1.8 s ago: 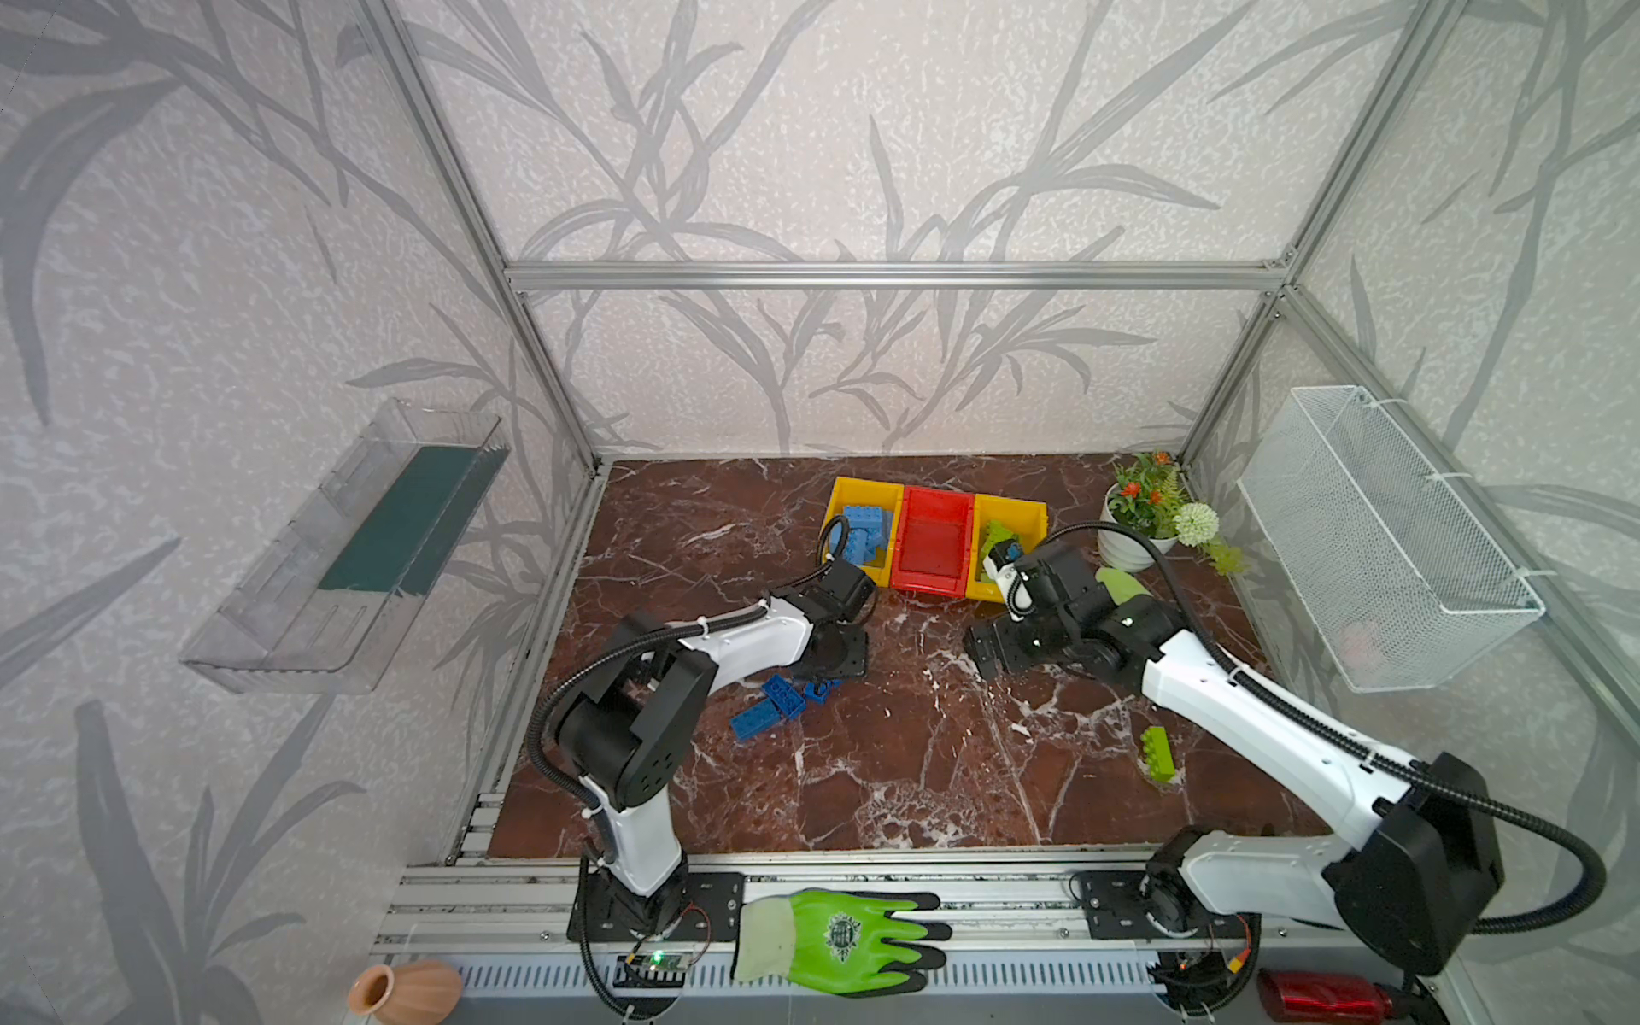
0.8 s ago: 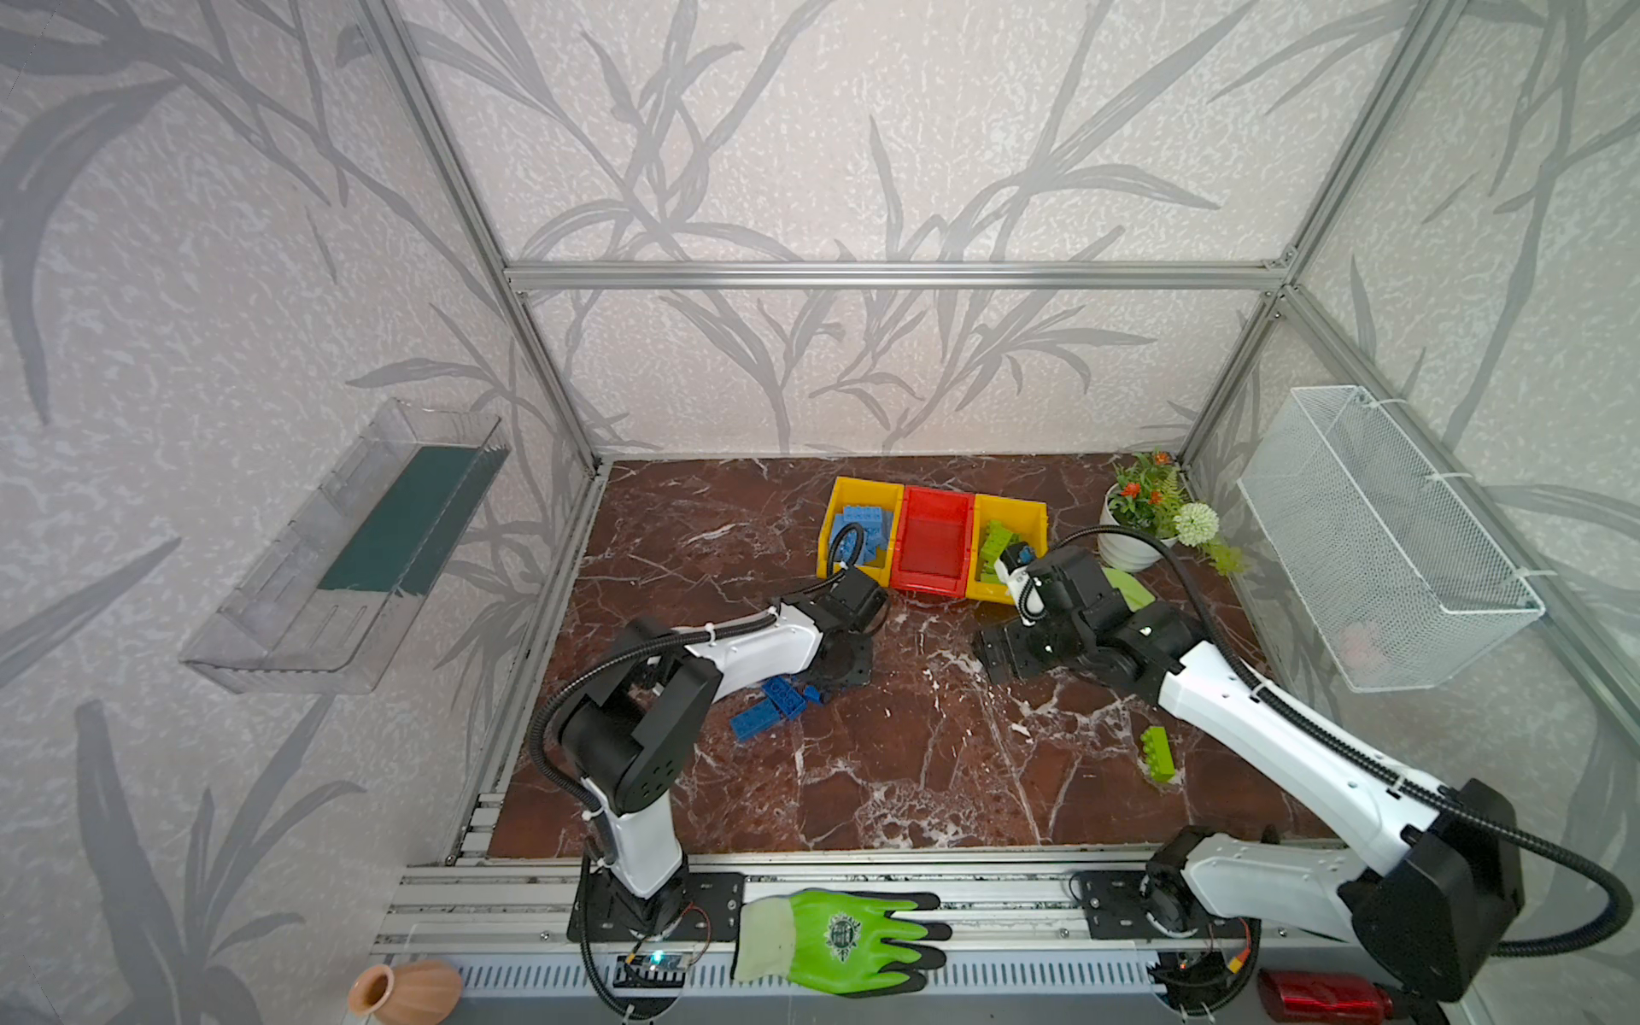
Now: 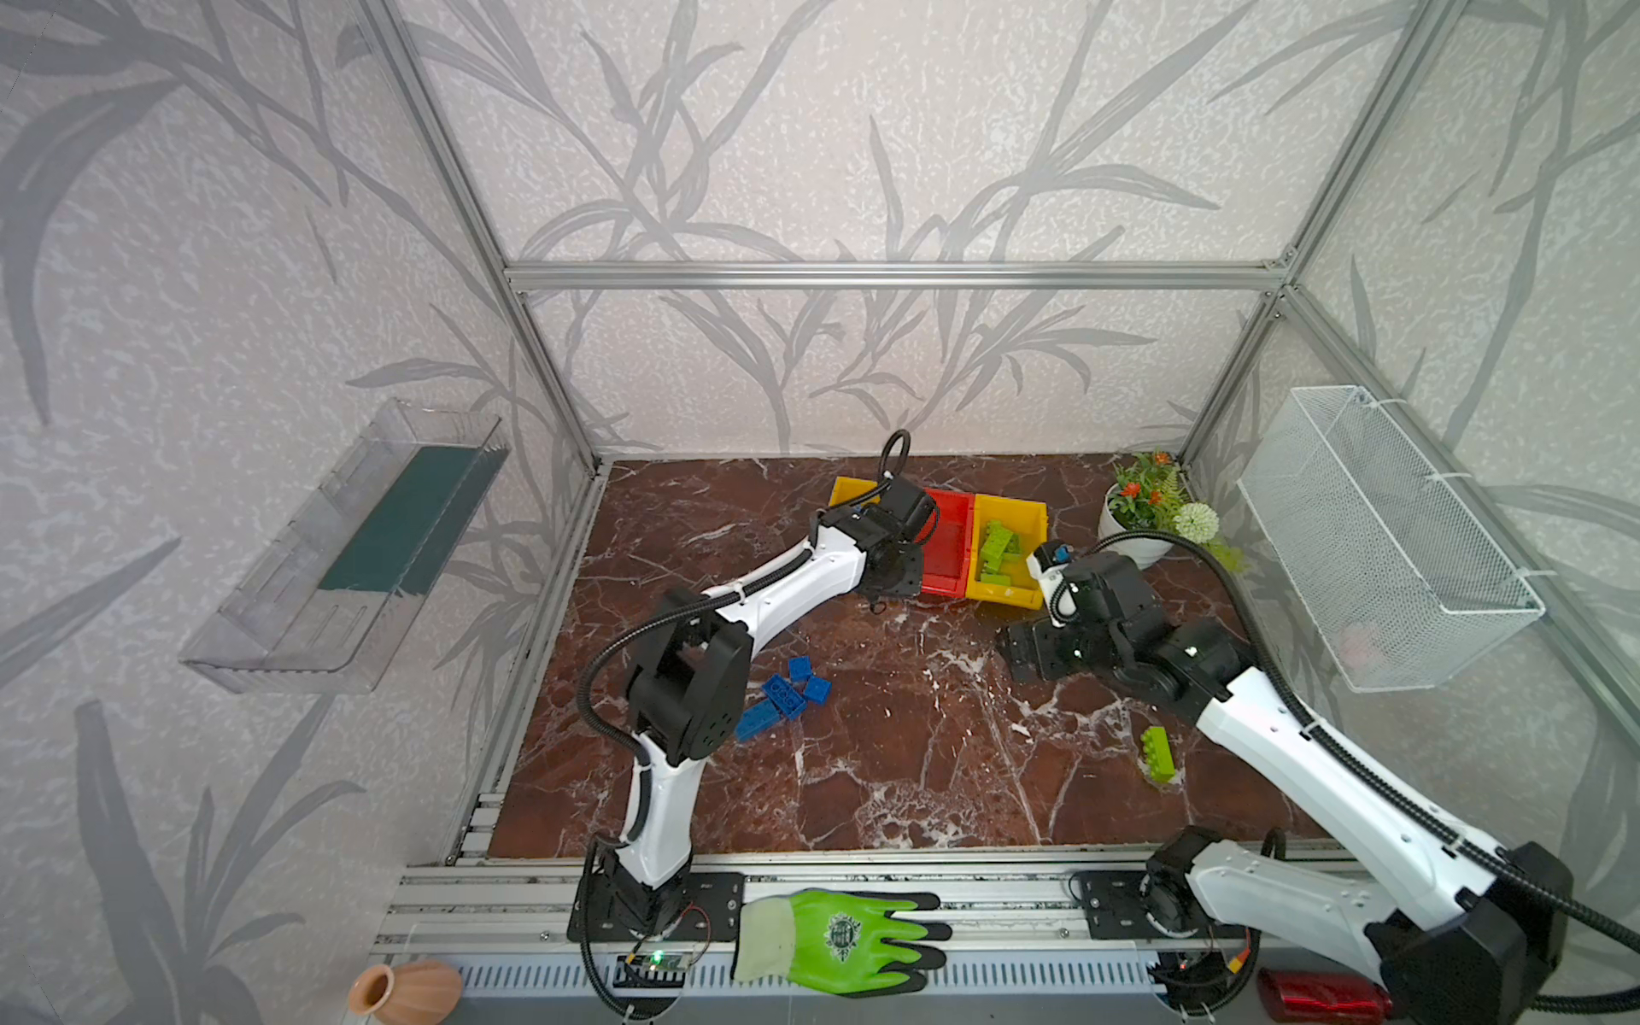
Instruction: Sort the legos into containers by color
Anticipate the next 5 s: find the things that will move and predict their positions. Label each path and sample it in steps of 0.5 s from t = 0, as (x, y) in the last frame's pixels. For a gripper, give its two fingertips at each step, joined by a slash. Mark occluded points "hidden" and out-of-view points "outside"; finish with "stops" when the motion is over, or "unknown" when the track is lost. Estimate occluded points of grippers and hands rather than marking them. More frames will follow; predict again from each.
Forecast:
small dark blue lego brick: (799, 669) hidden (799, 669) hidden hidden (799, 669) hidden hidden (930, 556) stops
left gripper: (881, 600)/(902, 600) (928, 546)/(951, 546) (915, 543)/(945, 543) (844, 630)/(875, 628) (797, 679)/(828, 676) (790, 674)/(817, 672) (806, 665)/(826, 663) (863, 608)/(883, 607) (920, 551)/(940, 551) (910, 546)/(940, 546) (826, 661)/(857, 659)
right gripper: (997, 638)/(1010, 679) (1012, 646)/(1025, 687) (1022, 633)/(1035, 677) (977, 654)/(995, 694) (953, 666)/(973, 705) (956, 666)/(976, 705) (960, 665)/(980, 704) (981, 656)/(997, 698) (1002, 648)/(1015, 692) (1004, 648)/(1017, 692) (972, 668)/(989, 709)

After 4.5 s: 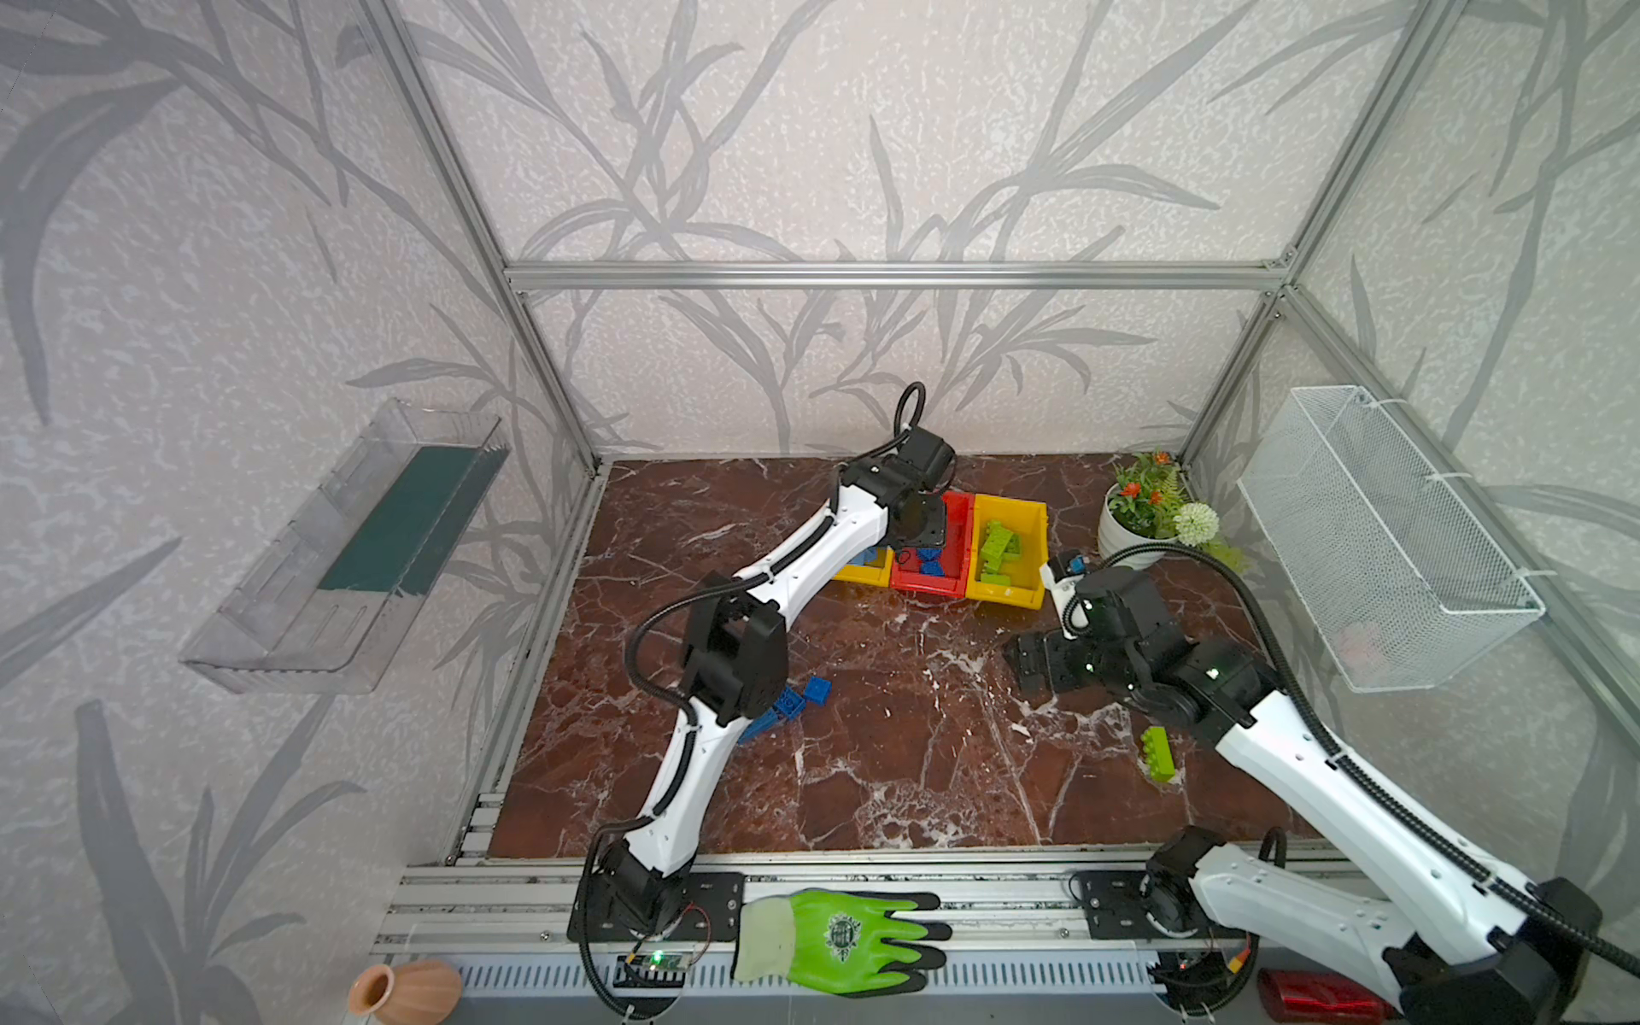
small dark blue lego brick: (817, 689) (817, 689) (817, 693) hidden hidden hidden hidden hidden (915, 559) stops
left gripper: (910, 546)/(940, 546) (826, 661)/(857, 659) (808, 694)/(838, 692) (811, 703)/(834, 701) (841, 655)/(862, 653) (896, 575)/(916, 574) (906, 556)/(929, 556) (878, 585)/(906, 585) (827, 639)/(858, 637) (775, 695)/(807, 690) (774, 701)/(806, 695)
right gripper: (1004, 648)/(1017, 692) (973, 668)/(990, 709) (966, 675)/(984, 716) (966, 676)/(984, 717) (978, 676)/(996, 719) (992, 678)/(1008, 722) (989, 678)/(1005, 721) (976, 675)/(994, 719) (953, 687)/(972, 730) (930, 707)/(951, 748) (930, 707)/(951, 748)

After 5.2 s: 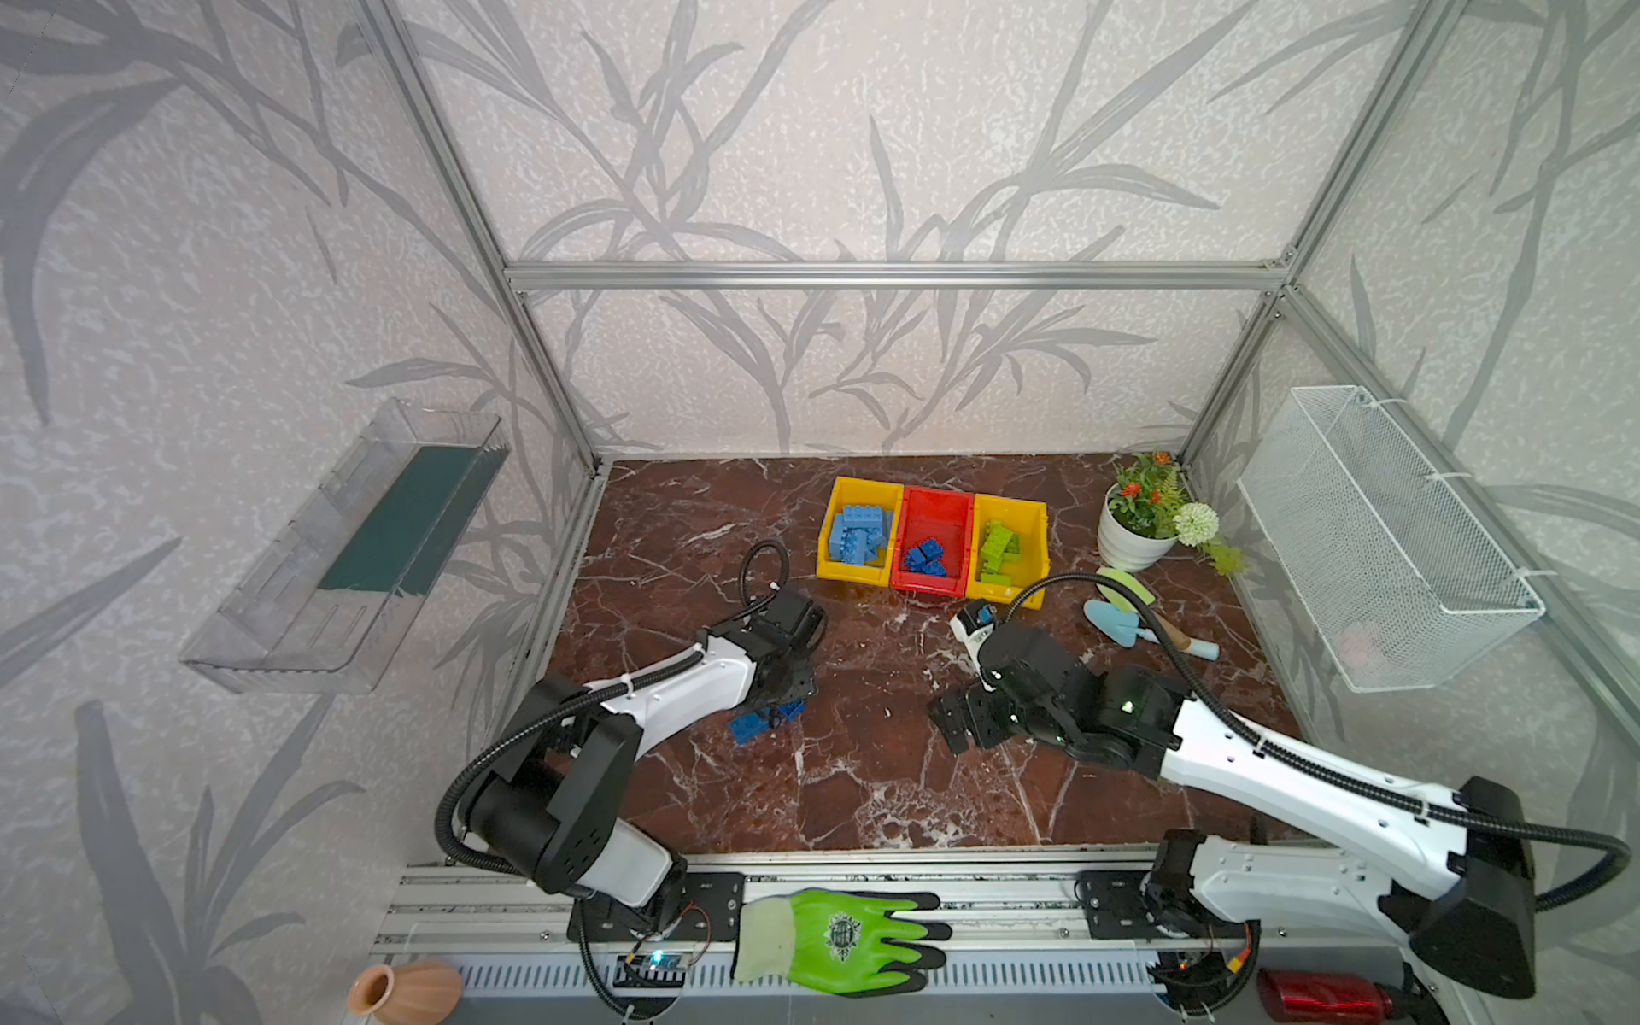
long dark blue lego brick: (784, 700) (801, 708) (823, 694) (893, 589) (920, 571) (946, 552) stops
left gripper: (774, 705)/(805, 697) (794, 710)/(817, 702) (815, 694)/(838, 689) (884, 591)/(908, 586) (904, 565)/(931, 562) (924, 540)/(954, 537) (824, 654)/(857, 645) (770, 725)/(804, 713) (757, 751)/(788, 735) (748, 751)/(766, 730) (779, 713)/(795, 696)
right gripper: (930, 707)/(951, 748) (933, 708)/(954, 749) (943, 707)/(964, 749) (980, 690)/(998, 734) (992, 679)/(1007, 722) (1004, 667)/(1017, 711) (973, 673)/(990, 714) (946, 689)/(967, 729) stops

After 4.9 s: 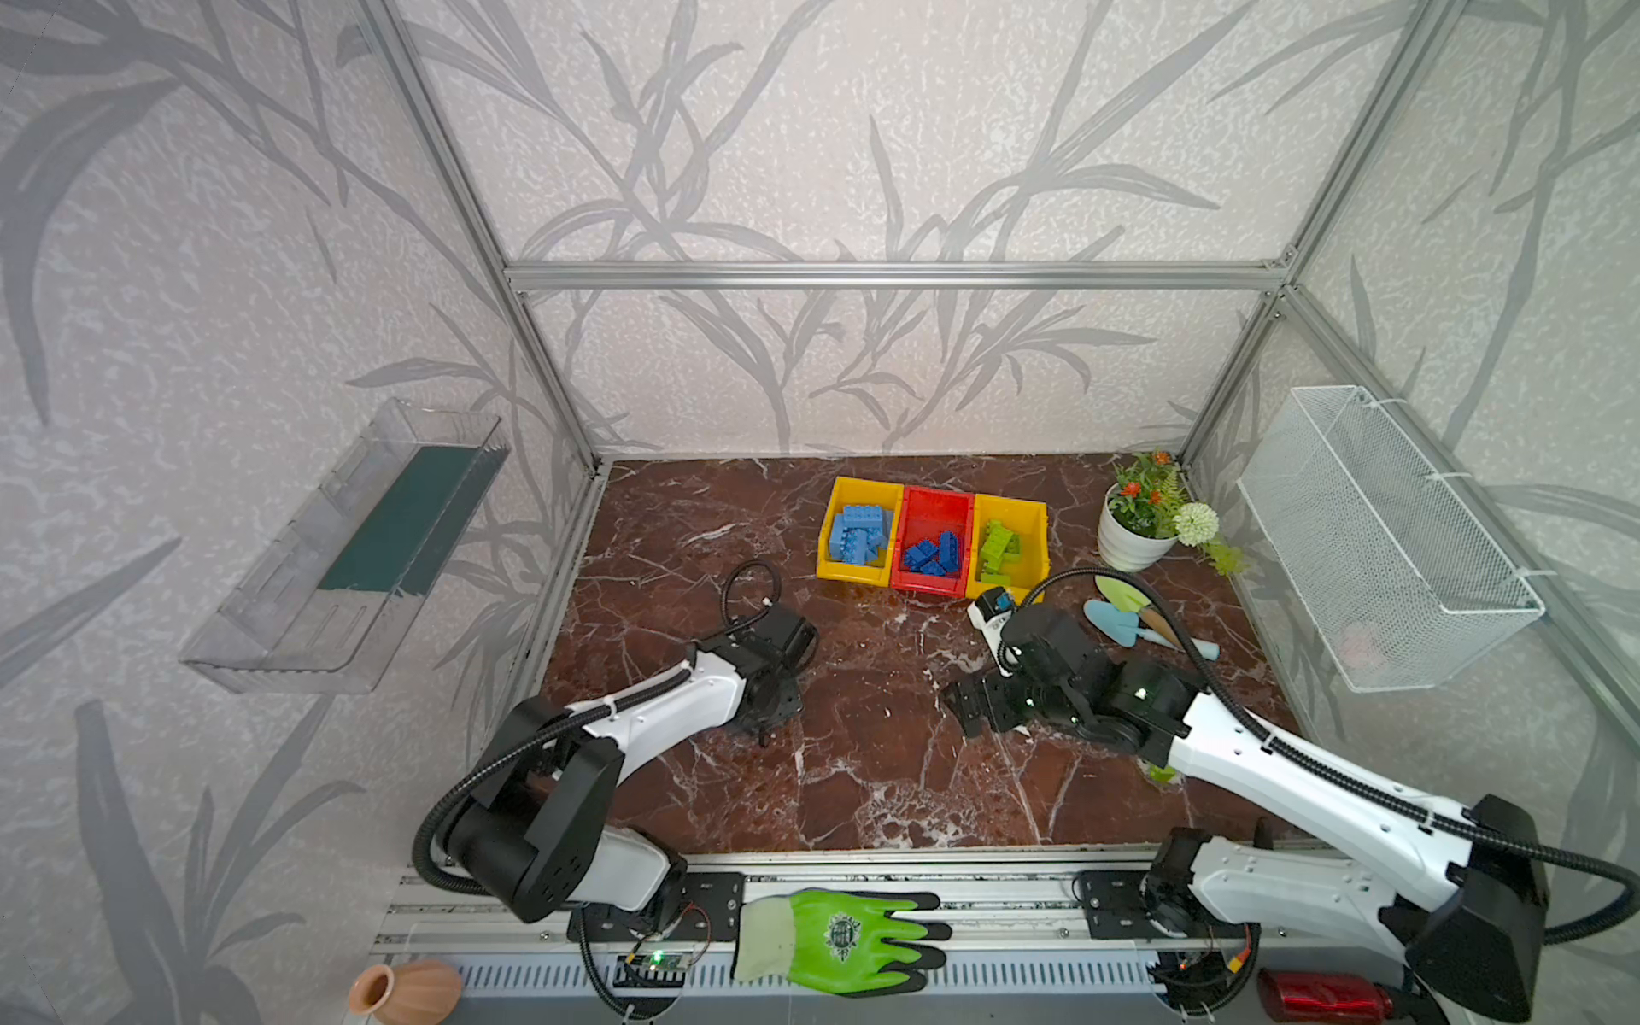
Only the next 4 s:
left gripper: (764, 733)/(779, 715) (881, 586)/(901, 574) (927, 534)/(951, 526) (922, 542)/(955, 530) (887, 580)/(902, 542) (740, 634)/(766, 603) (687, 630)/(713, 617) stops
right gripper: (943, 692)/(963, 733) (979, 677)/(995, 720) (1006, 664)/(1018, 707) (1012, 651)/(1024, 694) (1025, 648)/(1036, 688) (1040, 662)/(1050, 694) (1051, 629)/(1055, 659) (1050, 615)/(1053, 641) (1047, 615)/(1049, 641)

